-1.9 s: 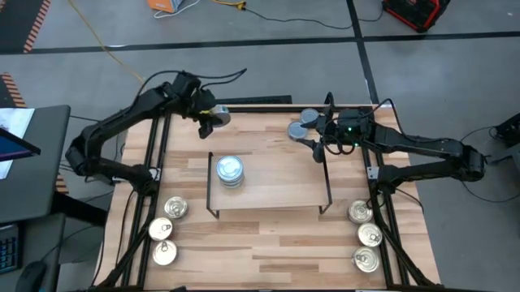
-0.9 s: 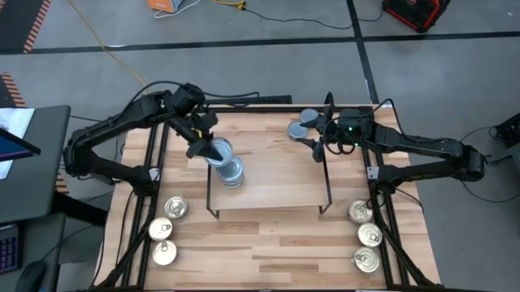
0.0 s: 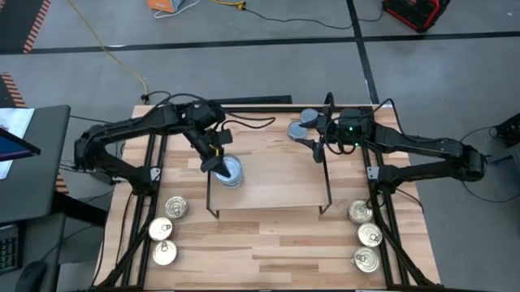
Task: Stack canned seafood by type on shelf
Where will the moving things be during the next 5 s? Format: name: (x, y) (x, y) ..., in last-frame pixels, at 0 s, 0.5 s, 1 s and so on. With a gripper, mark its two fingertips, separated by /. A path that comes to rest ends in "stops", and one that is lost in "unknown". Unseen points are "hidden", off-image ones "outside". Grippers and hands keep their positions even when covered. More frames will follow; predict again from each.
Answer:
small blue-silver can: (310, 118) (310, 118) (310, 118) (310, 118) (310, 118) (310, 118) (310, 118) (310, 118) (314, 123) (318, 127) (321, 129)
robot's left gripper: (230, 172)/(230, 176) (229, 165)/(229, 171) (232, 158)/(232, 167) (234, 150)/(234, 161) (235, 130)/(236, 145) (224, 101)/(228, 114) (209, 93)/(217, 100) (217, 101)/(225, 108) stops
robot's right gripper: (295, 139)/(299, 125) (295, 139)/(299, 125) (295, 139)/(298, 125) (295, 140)/(298, 126) (299, 137)/(303, 124) (313, 117)/(322, 108) (317, 121)/(326, 115) (310, 118)/(319, 112) (315, 120)/(325, 114) (325, 126)/(336, 120) (326, 125)/(337, 120)

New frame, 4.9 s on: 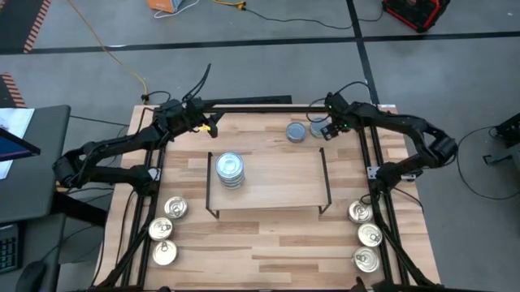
small blue-silver can: (319, 127) (326, 137) (332, 147) (335, 149) (338, 150) (340, 145) (340, 144) hidden hidden hidden hidden
robot's right gripper: (332, 130)/(343, 125) (320, 130)/(330, 124) (338, 149)/(349, 142) (337, 143)/(347, 136) (339, 143)/(346, 139) (343, 135)/(345, 134) (344, 137)/(347, 135) (338, 151)/(343, 141) (334, 151)/(340, 145) (336, 148)/(344, 145) (341, 147)/(348, 144)

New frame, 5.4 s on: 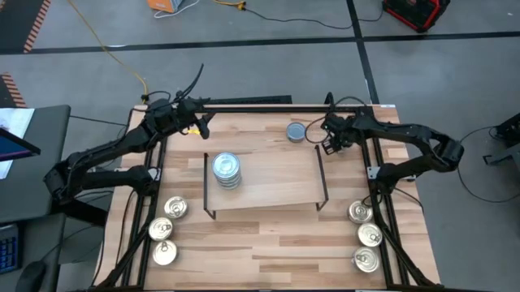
robot's right gripper: (337, 144)/(347, 140) (338, 139)/(345, 136) (334, 131)/(340, 129) (332, 132)/(337, 130) (331, 133)/(336, 131) (332, 133)/(337, 132) (332, 137)/(336, 135) (327, 124)/(331, 122) (339, 138)/(342, 133) (345, 137)/(348, 133) (345, 136)/(345, 136)

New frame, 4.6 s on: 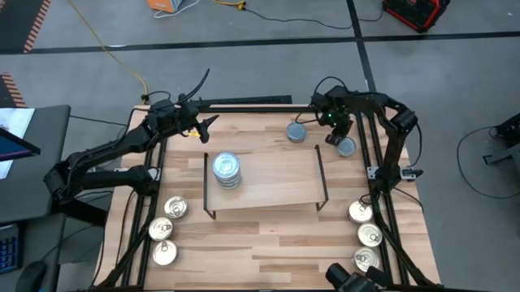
small blue-silver can: (346, 147) (348, 141) (349, 136) (349, 132) (348, 133) (348, 136) (342, 137) (315, 130) (288, 124) (268, 125) (256, 135)
robot's left gripper: (212, 104)/(219, 114) (212, 103)/(219, 113) (212, 102)/(218, 112) (213, 104)/(219, 114) (213, 104)/(219, 114) (211, 104)/(217, 115) (208, 107)/(214, 117) (217, 121)/(219, 133) (214, 114)/(218, 128) (219, 128)/(224, 138) (226, 138)/(232, 141)
robot's right gripper: (345, 138)/(347, 134) (343, 135)/(343, 135) (338, 130)/(339, 129) (338, 120)/(343, 115) (345, 132)/(362, 125) (340, 138)/(354, 133) (340, 139)/(348, 136) (331, 135)/(337, 131) (292, 122)/(295, 118) (270, 120)/(271, 118) (258, 129)/(258, 127)

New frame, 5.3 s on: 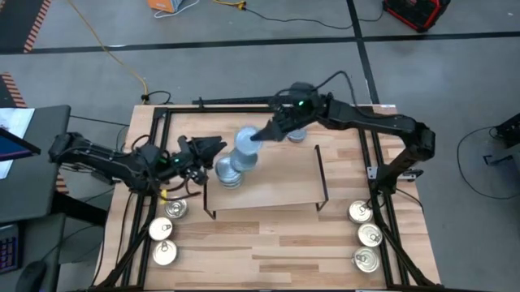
small blue-silver can: (244, 159) hidden (261, 134) (260, 132) hidden (260, 132) hidden (260, 132) stops
small blue-silver can: (249, 140) (252, 156) (242, 155) (233, 159) (230, 163) (229, 165) (229, 164) (222, 170) (220, 164) (227, 166) (226, 168)
robot's left gripper: (222, 138)/(227, 142) (209, 149)/(214, 154) (210, 155)/(215, 163) (217, 159)/(218, 165) (220, 163)/(219, 167) (224, 164)/(223, 165) (224, 166)/(224, 167) (217, 169)/(217, 173) (215, 163)/(216, 169) (223, 166)/(223, 173) (223, 166)/(222, 175)
robot's right gripper: (251, 139)/(252, 138) (254, 156)/(257, 155) (248, 150)/(249, 150) (234, 160)/(236, 160) (233, 163)/(234, 163) (232, 163)/(233, 163) (232, 160)/(232, 158) (244, 149)/(244, 148) (256, 143)/(257, 140) (284, 144)/(288, 136) (293, 143)/(298, 135)

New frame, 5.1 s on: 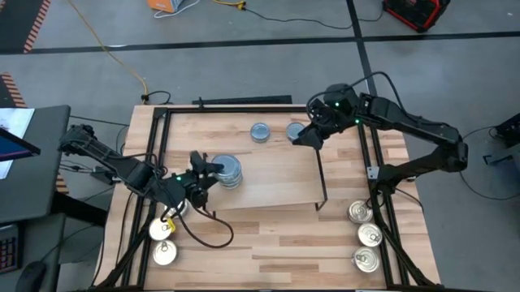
robot's left gripper: (224, 166)/(223, 176) (225, 171)/(223, 182) (226, 170)/(224, 181) (223, 171)/(220, 184) (215, 116)/(218, 130) (220, 100)/(224, 110) (235, 106)/(239, 113) (253, 112)/(255, 121) (254, 118)/(257, 124) (256, 124)/(258, 131) (249, 121)/(251, 129)
robot's right gripper: (292, 143)/(297, 135) (291, 142)/(296, 134) (291, 144)/(295, 136) (291, 143)/(297, 133) (287, 142)/(294, 130) (287, 129)/(294, 118) (291, 129)/(297, 117) (299, 123)/(306, 110) (304, 124)/(311, 112) (291, 128)/(297, 116) (275, 133)/(280, 122)

